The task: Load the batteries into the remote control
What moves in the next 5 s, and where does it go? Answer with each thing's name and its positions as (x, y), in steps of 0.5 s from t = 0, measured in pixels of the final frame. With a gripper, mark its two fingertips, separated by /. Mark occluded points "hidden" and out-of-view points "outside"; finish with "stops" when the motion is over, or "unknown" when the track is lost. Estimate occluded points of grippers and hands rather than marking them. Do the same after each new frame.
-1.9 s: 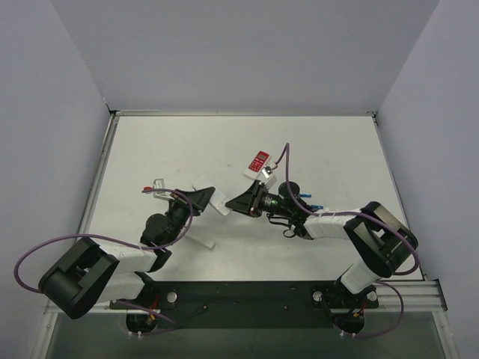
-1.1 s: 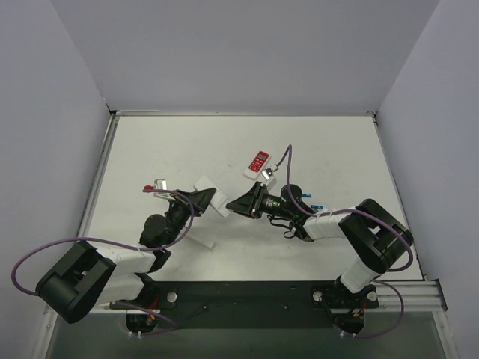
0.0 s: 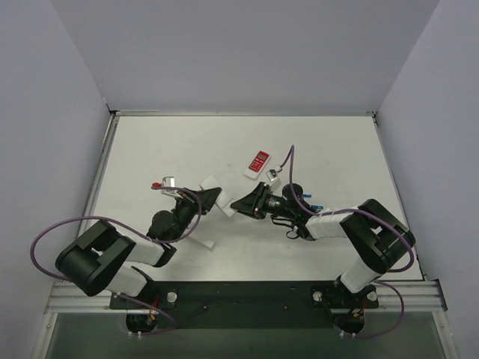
white remote control: (218, 196) (222, 207) (222, 201) (212, 200) (205, 188) (202, 193) (204, 206) (207, 211) stops
small white battery cover: (230, 211) (233, 222) (237, 217) (245, 223) (248, 226) stops
green battery: hidden hidden hidden hidden hidden hidden (312, 213) (312, 213) (312, 213) (311, 215) (303, 218)
robot's left gripper: (218, 187)/(219, 187) (223, 201)/(226, 200) (220, 193)/(223, 193) (209, 192)/(212, 191) (204, 181)/(206, 180) (199, 187)/(201, 186) (204, 199)/(206, 199) (207, 203)/(209, 203) (208, 202)/(210, 203) (208, 203)/(210, 203) (211, 204)/(213, 204)
robot's right gripper: (231, 205)/(233, 207) (235, 215)/(237, 218) (237, 215)/(239, 217) (242, 219)/(244, 221) (251, 225)/(263, 233) (287, 199)/(315, 203) (310, 201)/(329, 209) (309, 209)/(318, 215) (310, 210)/(317, 214) (312, 211)/(315, 214) (300, 216)/(303, 217)

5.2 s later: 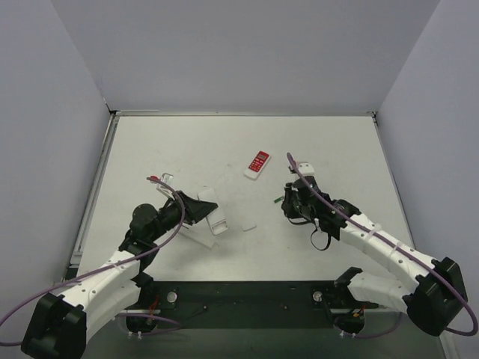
white remote control: (213, 211) (220, 210) (222, 213) (222, 214) (222, 214) (221, 213) (221, 213) (221, 212) (220, 212) (217, 211) (212, 208)
green battery: (288, 215) (237, 216) (223, 231) (222, 233) (222, 233) (222, 232) (222, 232) (222, 231) (222, 231) (222, 230) (220, 227)
robot's left gripper: (214, 203)/(216, 203) (222, 202)/(224, 202) (226, 205)/(227, 205) (226, 206)/(227, 206) (226, 206)/(227, 206) (224, 204)/(225, 203) (224, 204)/(225, 204) (224, 204)/(225, 204) (224, 204)/(225, 204) (221, 207)/(223, 206) (214, 199)/(215, 198)
robot's right gripper: (283, 206)/(286, 206) (236, 218)/(237, 214) (221, 234)/(221, 229) (221, 235)/(220, 231) (221, 233)/(221, 229) (221, 233)/(220, 229) (222, 236)/(221, 230) (222, 238)/(221, 229) (225, 239)/(223, 227) (220, 231)/(223, 207) (214, 215)/(236, 201)

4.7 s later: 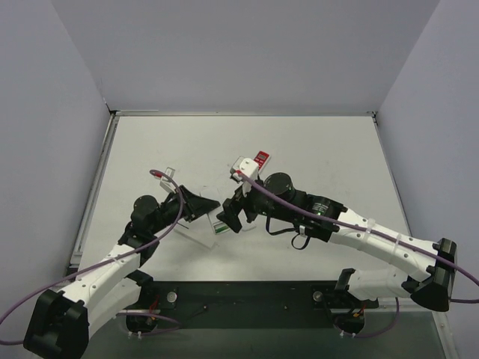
white remote control: (215, 210) (211, 208) (210, 207) (209, 206) (209, 206) (208, 206) (206, 206) stops
robot's left gripper: (217, 203)/(218, 202) (212, 199)/(214, 198) (211, 198)/(212, 197) (211, 198)/(212, 197) (211, 198)/(212, 196) (210, 198)/(211, 197) (208, 198)/(209, 197) stops
robot's right gripper: (217, 215)/(234, 192) (212, 219)/(231, 208) (213, 224)/(229, 216) (213, 224)/(228, 217) (215, 223)/(226, 218) (216, 223)/(225, 219) (217, 223)/(225, 219) (211, 221)/(224, 215) (213, 221)/(222, 217) stops

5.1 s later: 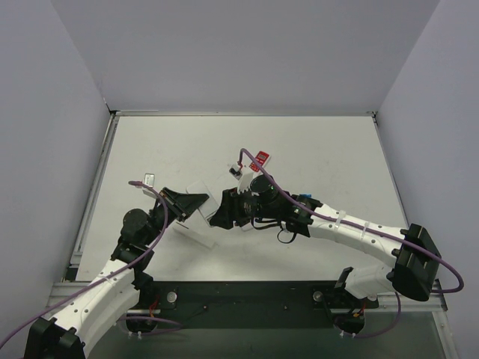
white remote control: (204, 204) (201, 203) (201, 205) (199, 211) (198, 215) (199, 218) (202, 219) (210, 221) (210, 218) (215, 220) (215, 221)
green battery: (214, 223) (213, 221) (213, 222) (209, 226) (208, 231) (209, 233) (211, 235) (217, 238) hidden hidden hidden
robot's left gripper: (206, 195)/(206, 194) (204, 195)/(205, 194) (203, 196)/(204, 195) (197, 205)/(199, 204) (197, 207)/(199, 206) (197, 209)/(200, 208) (201, 212)/(203, 210) (212, 212)/(213, 211) (218, 207)/(218, 206) (222, 209)/(222, 209) (224, 211)/(224, 210)
robot's right gripper: (211, 222)/(220, 217) (212, 221)/(220, 217) (213, 222)/(225, 216) (263, 193)/(279, 193) (273, 201)/(286, 204) (276, 196)/(284, 199) (276, 202)/(279, 202) (246, 210)/(248, 208) (231, 225)/(231, 222) (232, 230)/(231, 227) (231, 235)/(230, 231)

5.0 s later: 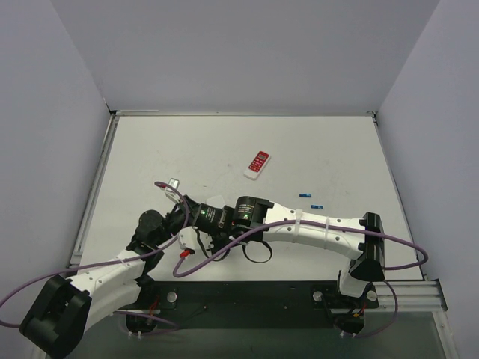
white remote control: (215, 221) (216, 221) (215, 221) (213, 221) (212, 218) (210, 215) stops
robot's left gripper: (224, 211)/(224, 210) (224, 211)/(225, 210) (224, 211)/(225, 210) (221, 211)/(222, 210) (211, 205)/(211, 204) stops
robot's right gripper: (231, 235)/(230, 231) (229, 237)/(228, 233) (230, 239)/(227, 232) (224, 238)/(222, 227) (218, 224)/(228, 208) (227, 217)/(232, 213) (225, 217)/(228, 215) (224, 221)/(227, 219) (224, 220)/(226, 219) stops

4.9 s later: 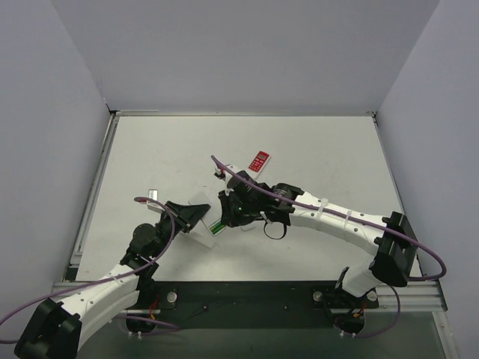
white remote control: (207, 214) (206, 214) (203, 214) (203, 213) (201, 213) (200, 213) (201, 214) (210, 222) (224, 238) (223, 246) (225, 248)
green battery: (219, 229) hidden hidden (216, 226) (214, 225) (213, 225) (214, 224) hidden hidden hidden (242, 251)
green battery: (217, 226) hidden hidden (213, 223) (212, 222) (211, 222) (212, 221) hidden hidden hidden (239, 250)
long narrow white bar: (195, 236) (195, 236) (195, 236) (195, 236) (195, 236) (195, 236) (195, 236) (195, 236) (195, 236) (188, 236) (184, 236)
robot's left gripper: (208, 205)/(208, 204) (206, 204)/(207, 203) (203, 202)/(204, 201) (202, 204)/(203, 203) (197, 203)/(198, 201) (198, 204)/(199, 203) (199, 205)/(200, 203) (194, 209)/(202, 204) (170, 199)/(185, 195) (157, 196)/(175, 194) (152, 195)/(172, 195)
robot's right gripper: (221, 222)/(223, 221) (217, 223)/(220, 221) (212, 226)/(221, 217) (238, 218)/(256, 206) (234, 234)/(252, 223) (208, 227)/(228, 208) (201, 229)/(217, 212) (224, 234)/(233, 222) (249, 255)/(253, 241) (235, 256)/(237, 242) (241, 260)/(244, 238)

